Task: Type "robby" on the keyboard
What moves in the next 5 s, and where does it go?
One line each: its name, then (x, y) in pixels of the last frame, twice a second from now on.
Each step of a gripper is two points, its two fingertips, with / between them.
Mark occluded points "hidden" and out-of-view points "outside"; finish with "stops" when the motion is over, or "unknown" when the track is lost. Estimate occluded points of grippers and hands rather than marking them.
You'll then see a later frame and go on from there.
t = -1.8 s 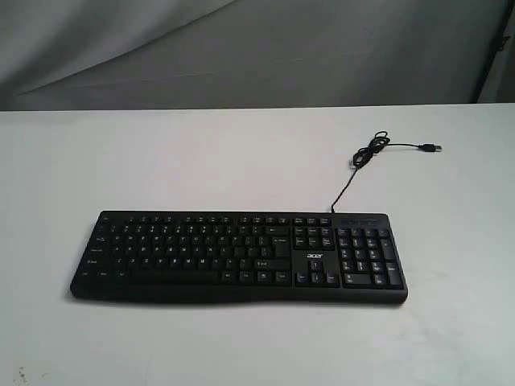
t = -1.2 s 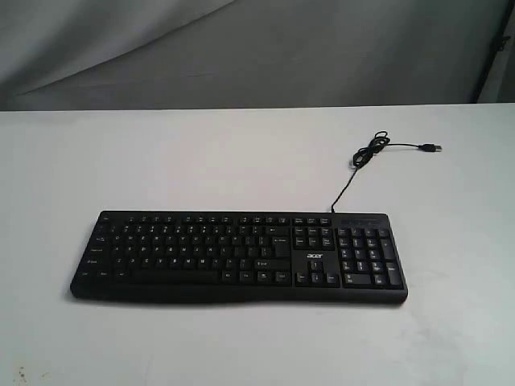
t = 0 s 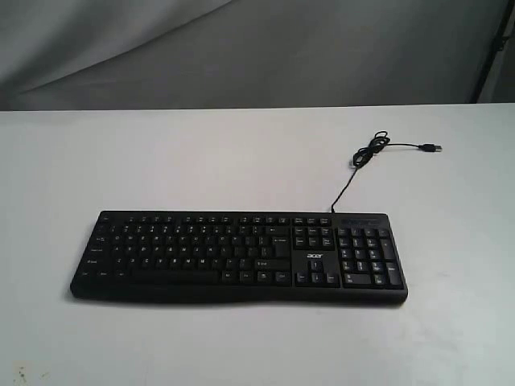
robot's right gripper: outside (402, 10)/(402, 10) (129, 164)/(129, 164) (109, 235)/(109, 235) (106, 227)/(106, 227) (103, 229)/(103, 229) (127, 230)/(127, 230) (130, 229)/(130, 229) (129, 236)/(129, 236) stops

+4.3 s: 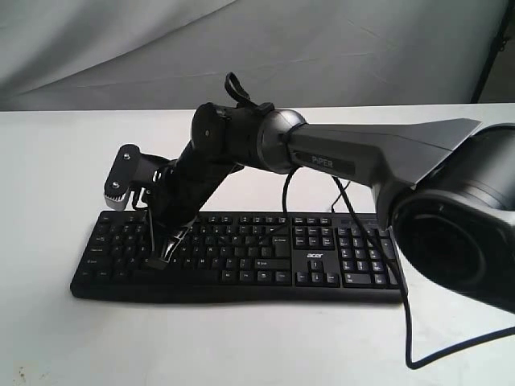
robot's right gripper: (129, 236)/(129, 236) (130, 238)/(130, 238) (129, 238)/(129, 238) (127, 231)/(127, 231) (148, 224)/(148, 224) (195, 226)/(195, 226) (196, 222)/(196, 222) (199, 224)/(199, 224) (200, 228)/(200, 228) stops

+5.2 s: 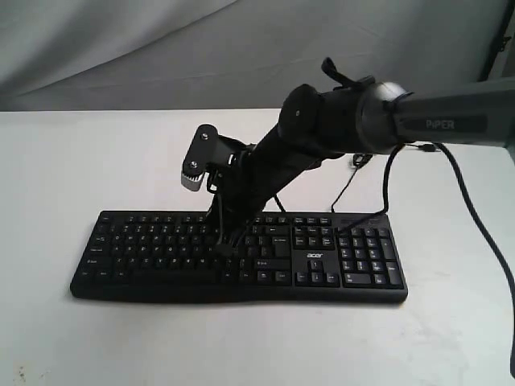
robot's right gripper: (194, 218)/(194, 218) (151, 241)/(151, 241) (144, 250)/(144, 250) (147, 255)/(147, 255) (147, 256)/(147, 256) (148, 256)/(148, 256) (150, 260)/(150, 260) (147, 248)/(147, 248) (150, 256)/(150, 256) (149, 257)/(149, 257) (144, 218)/(144, 218)

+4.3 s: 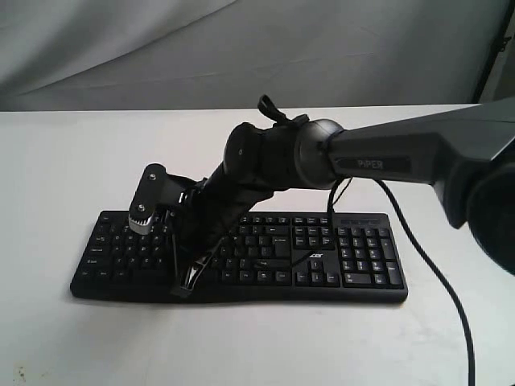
robot's right gripper: (150, 259)/(150, 259) (144, 240)/(144, 240) (161, 222)/(161, 222) (158, 231)/(158, 231) (160, 232)/(160, 232) (160, 233)/(160, 233) (160, 235)/(160, 235) (145, 188)/(145, 188) (191, 105)/(191, 105) outside outside

